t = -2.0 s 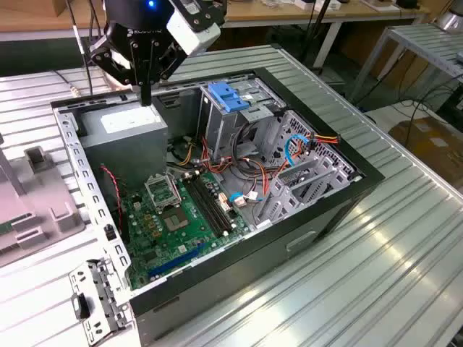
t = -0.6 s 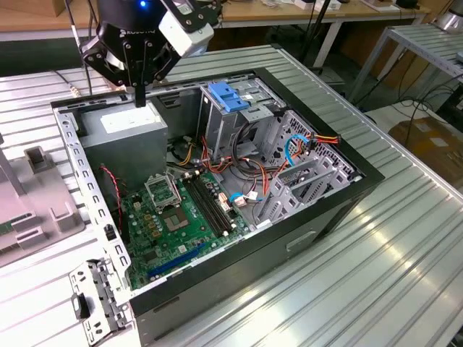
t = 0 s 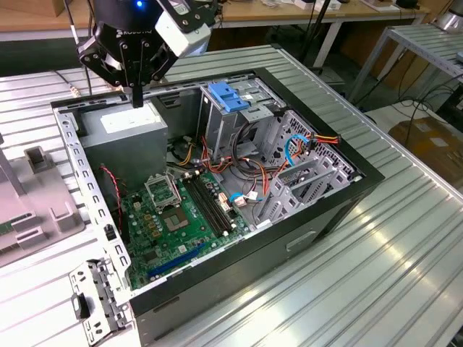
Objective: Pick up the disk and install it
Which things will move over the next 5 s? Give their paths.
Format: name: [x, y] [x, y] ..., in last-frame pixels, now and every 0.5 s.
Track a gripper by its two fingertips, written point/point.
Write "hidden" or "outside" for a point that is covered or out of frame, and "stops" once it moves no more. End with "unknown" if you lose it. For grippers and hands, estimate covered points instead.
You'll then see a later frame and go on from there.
gripper: [139, 105]/[138, 105] [137, 105]/[137, 105] [136, 105]/[135, 106] [134, 106]/[134, 106] [133, 106]/[133, 106] [132, 106]/[131, 106] [130, 107]/[130, 107] [129, 107]/[128, 107] [127, 107]/[126, 107] [125, 108]/[124, 108] [123, 108]/[123, 108]

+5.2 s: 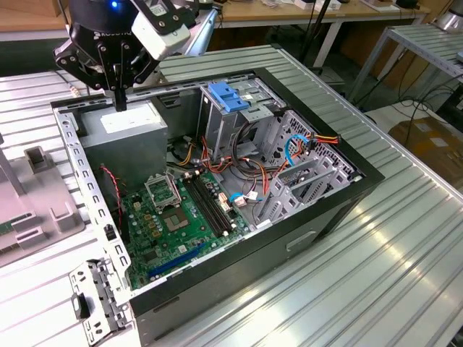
gripper: [122, 108]/[122, 108] [120, 109]/[120, 109] [118, 109]/[118, 109] [116, 110]/[116, 110] [114, 110]/[114, 110] [112, 110]/[112, 110] [111, 111]/[111, 111] [110, 111]/[109, 111] stops

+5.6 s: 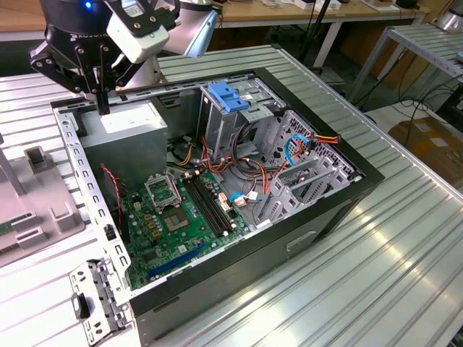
gripper: [106, 112]/[106, 112] [105, 112]/[105, 112] [104, 112]/[104, 112] [103, 112]/[103, 112] [103, 112]/[102, 113] [100, 113]/[99, 113] [97, 114]/[96, 114] [93, 114]/[93, 115] [91, 115]/[90, 115] [88, 116]/[87, 116] [85, 116]/[84, 116]

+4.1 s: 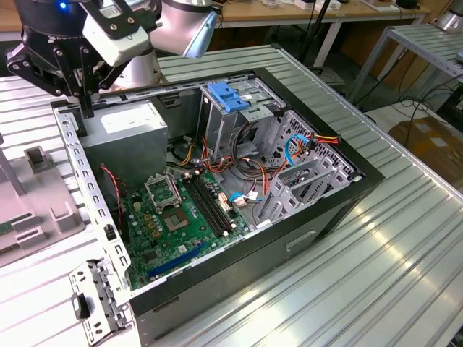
gripper: [90, 115]/[90, 115] [87, 116]/[87, 116] [84, 116]/[84, 117] [82, 117]/[81, 117] [79, 118]/[78, 118] [76, 118]/[76, 118] [74, 119]/[73, 119] [71, 119]/[70, 119] [68, 120]/[67, 120] [65, 121]/[65, 121] [62, 121]/[61, 121]

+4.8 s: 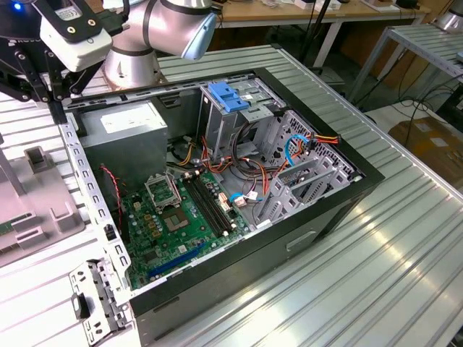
gripper: [63, 121]/[63, 121] [59, 122]/[59, 122] [56, 123]/[55, 123] [52, 123]/[52, 123] [50, 124]/[49, 124] [45, 125]/[45, 125] [41, 126]/[41, 126] [37, 127]/[36, 127] [33, 128]/[32, 128] [28, 129]/[28, 129] [22, 130]/[22, 130]

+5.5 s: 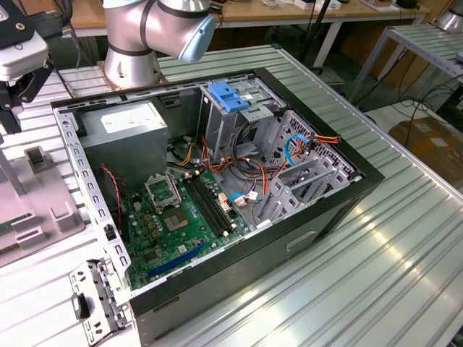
gripper: [18, 131]/[17, 131] [12, 132]/[12, 132] [6, 134]/[5, 134] [1, 135]/[0, 135] outside outside outside outside outside outside outside

